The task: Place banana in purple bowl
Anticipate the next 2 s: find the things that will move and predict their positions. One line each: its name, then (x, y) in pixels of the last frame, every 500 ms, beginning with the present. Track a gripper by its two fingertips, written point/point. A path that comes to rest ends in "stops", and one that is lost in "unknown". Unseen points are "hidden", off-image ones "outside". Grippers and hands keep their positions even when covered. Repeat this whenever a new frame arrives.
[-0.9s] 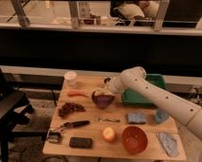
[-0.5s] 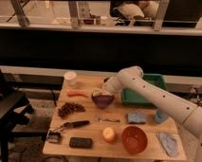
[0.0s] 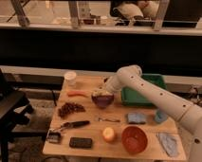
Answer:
yellow banana: (102, 93) (103, 99) stops
robot's right gripper: (103, 99)/(101, 85) (103, 101)/(102, 82) (103, 101)/(102, 82) (105, 99)/(104, 80) (105, 97)/(105, 77)

